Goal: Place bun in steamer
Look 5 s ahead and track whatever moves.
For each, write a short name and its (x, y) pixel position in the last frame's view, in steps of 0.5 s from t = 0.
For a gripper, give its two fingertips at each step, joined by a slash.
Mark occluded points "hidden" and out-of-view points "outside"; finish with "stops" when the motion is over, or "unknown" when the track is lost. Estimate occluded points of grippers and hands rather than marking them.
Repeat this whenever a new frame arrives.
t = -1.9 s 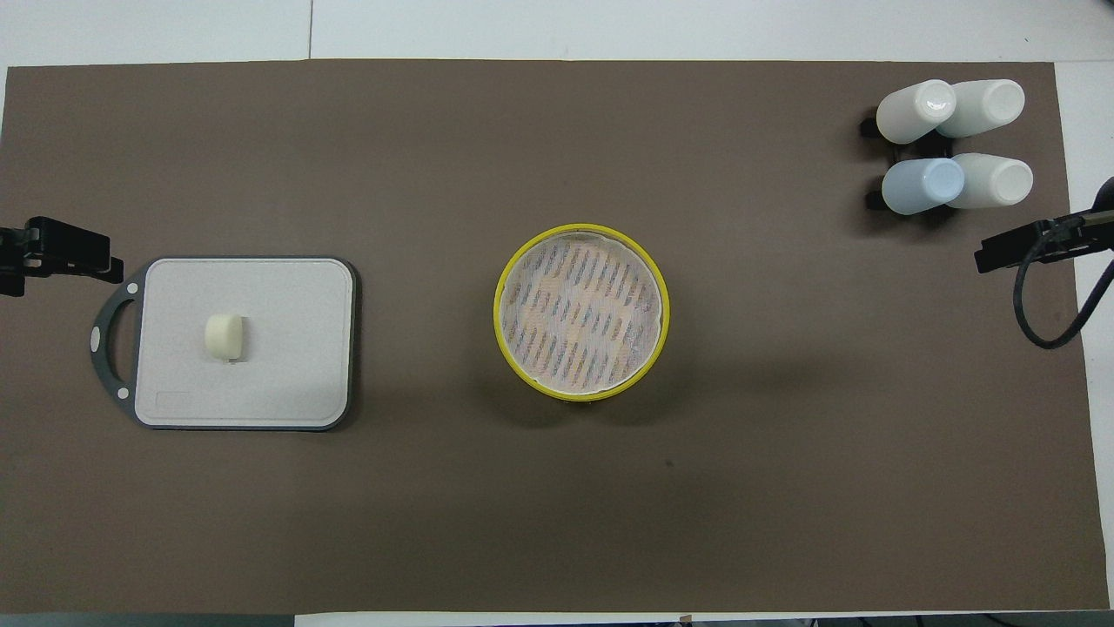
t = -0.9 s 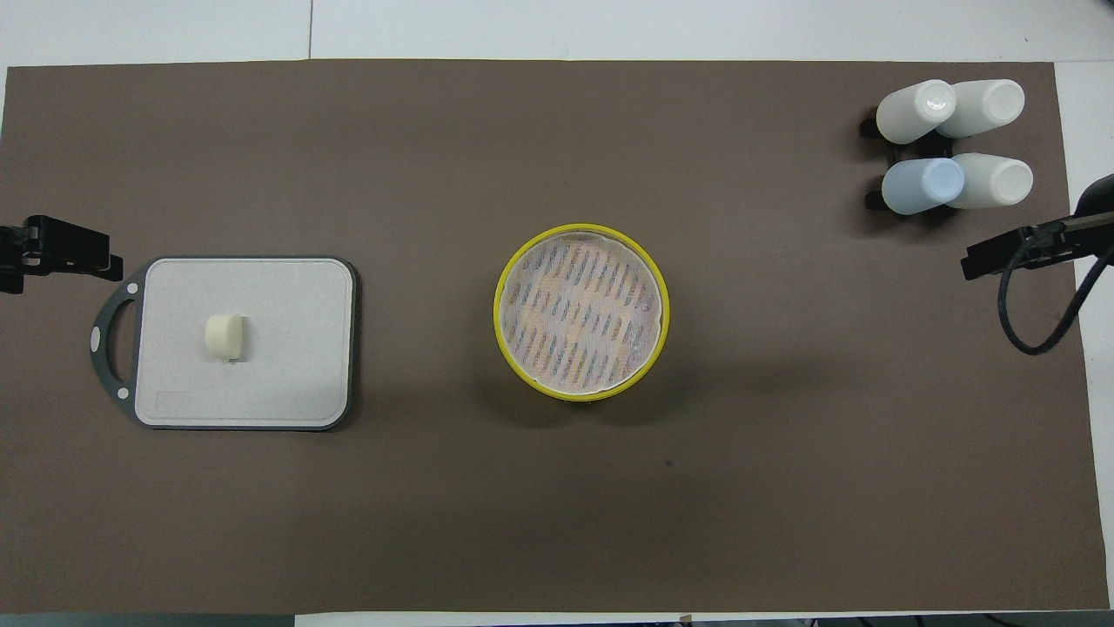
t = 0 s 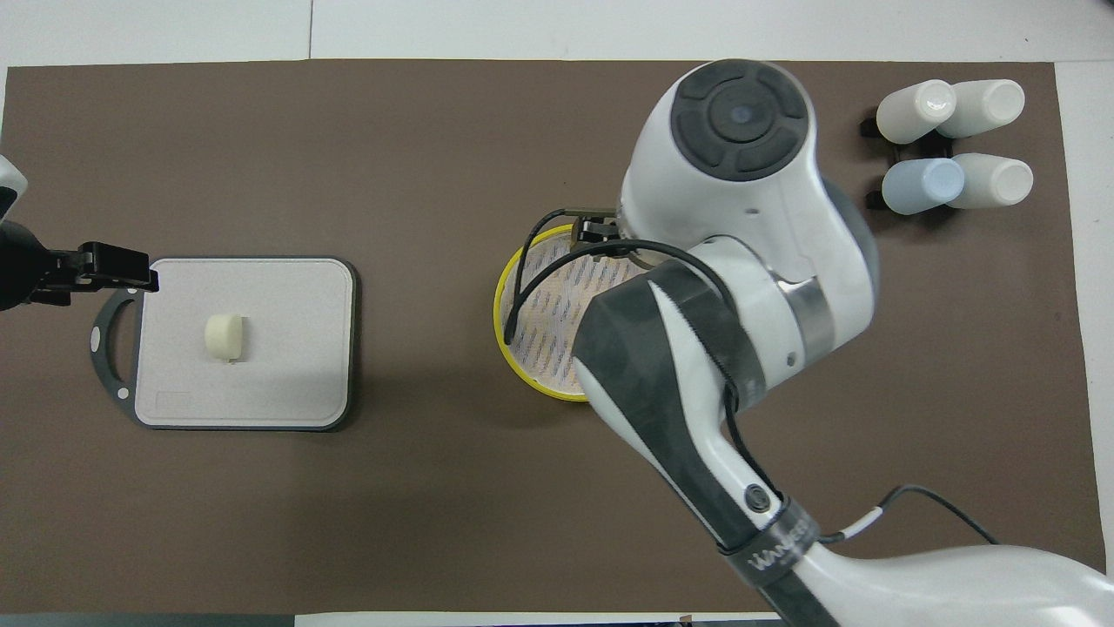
small white bun: (225, 336) (225, 336) (225, 336) (225, 336) (225, 336) (225, 336) (225, 336) (225, 336) (219, 327) (242, 306) (359, 277)
yellow-rimmed steamer lid: (581, 312) (581, 312) (581, 312) (581, 312) (582, 313) (584, 313) (649, 263) hidden hidden hidden hidden
robot's left gripper: (149, 280)/(65, 294) (199, 296)/(126, 308) (229, 320)/(162, 331) (248, 322)/(185, 332) (245, 318)/(183, 329) (246, 315)/(184, 327) (261, 323)/(201, 334) (259, 335)/(210, 343) (241, 332)/(216, 336) (231, 306)/(206, 312) (365, 273)/(339, 283)
robot's right gripper: (680, 260)/(600, 252) (560, 294)/(488, 281) (533, 312)/(464, 304) (527, 308)/(464, 301) (523, 312)/(478, 307) (502, 309)/(496, 309) (537, 276)/(530, 276) (686, 202)/(679, 202) (719, 193)/(712, 193) (728, 191)/(721, 191) (735, 190)/(728, 190)

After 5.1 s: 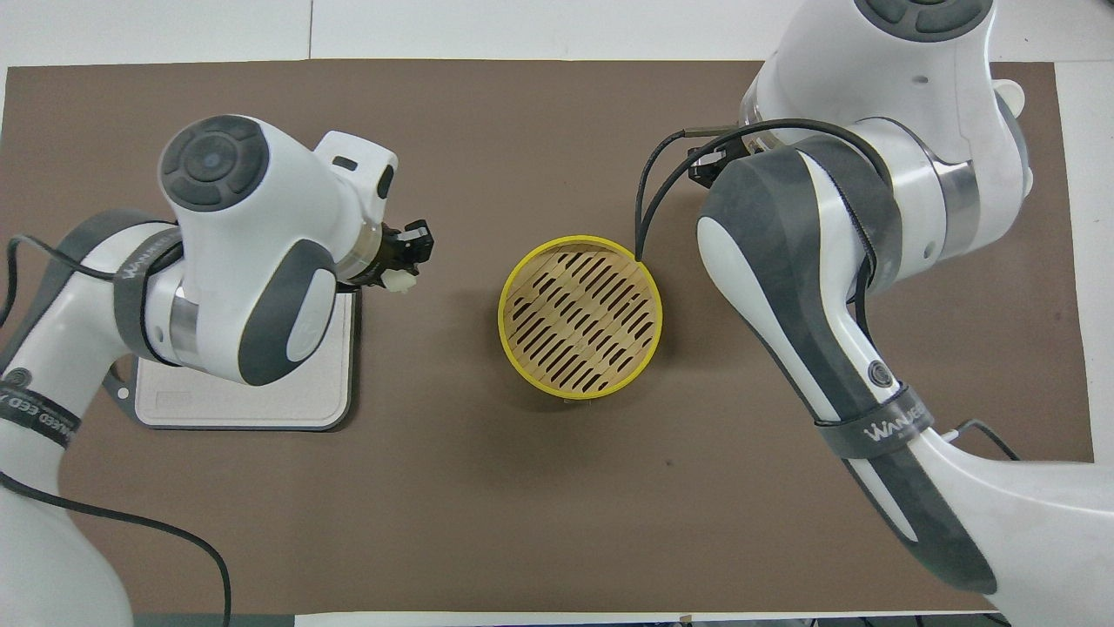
small white bun: (399, 272) (531, 301) hidden hidden hidden (573, 320) (573, 320) hidden hidden hidden hidden
yellow-rimmed steamer lid: hidden hidden (874, 185) (874, 186) (874, 188) (863, 188) hidden (674, 280) (590, 297) stops
robot's left gripper: (404, 267)/(378, 278) (563, 296)/(538, 306) (584, 301)/(558, 311) (590, 321)/(564, 330) (592, 321)/(557, 333) (599, 300)/(539, 322) (499, 238)/(435, 275) (239, 213)/(163, 249) (143, 239)/(55, 263) (89, 277)/outside (112, 292)/(18, 309)
robot's right gripper: (735, 190)/(728, 190) (769, 179)/(762, 179) (792, 179)/(785, 179) (791, 184)/(785, 184) (793, 187)/(786, 187) (782, 188)/(775, 188) (731, 201)/(724, 201) (594, 259)/(587, 258) (502, 281)/(496, 279) (490, 269)/(484, 267) (501, 268)/(495, 267)

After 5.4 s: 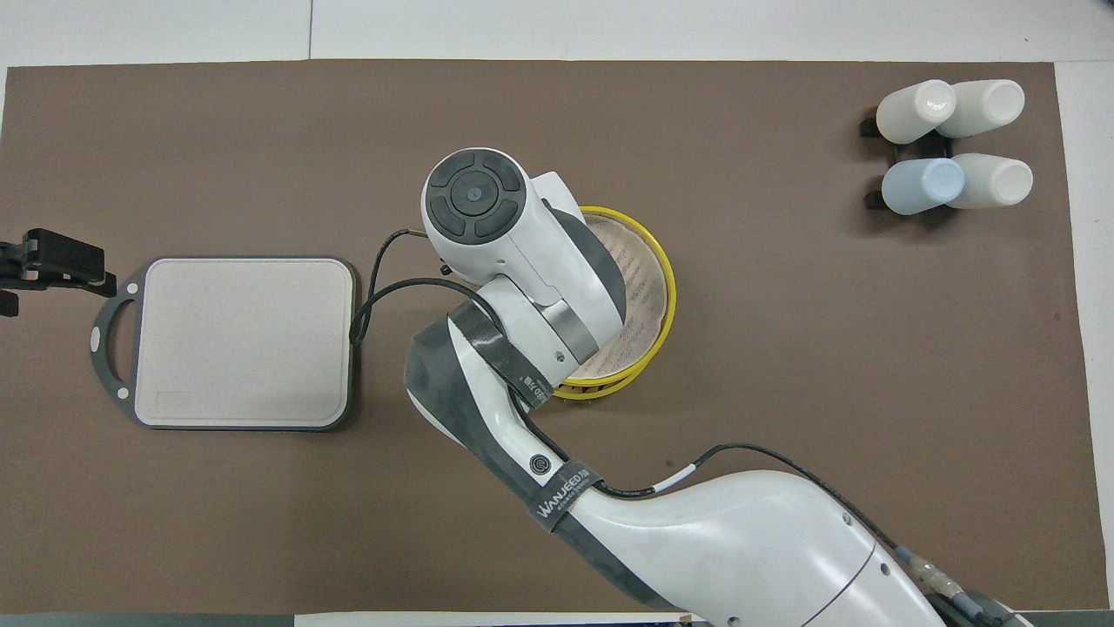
robot's left gripper: (105, 285)/(12, 304) (100, 284)/(7, 303) (104, 281)/(11, 300) (105, 277)/(12, 295) (104, 275)/(11, 291) (120, 266)/(27, 280) stops
robot's right gripper: (505, 276)/(500, 274) (505, 287)/(499, 286) (501, 295)/(495, 294) (512, 299)/(487, 294) (606, 254)/(526, 246) (863, 217)/(773, 229) (979, 248)/(896, 259) (1011, 249)/(927, 257) (1022, 254)/(938, 260) (1035, 275)/(949, 281) (1049, 264)/(962, 271)

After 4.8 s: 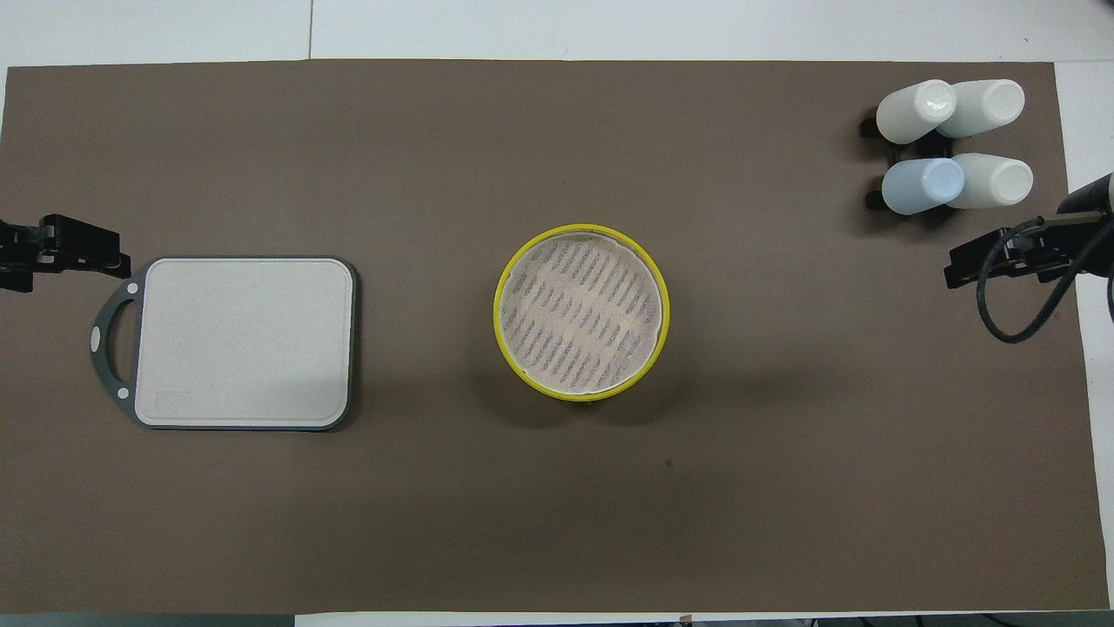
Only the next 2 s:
robot's right gripper: (1039, 271)/(953, 277) (1060, 260)/(971, 270) (1061, 248)/(972, 258) stops

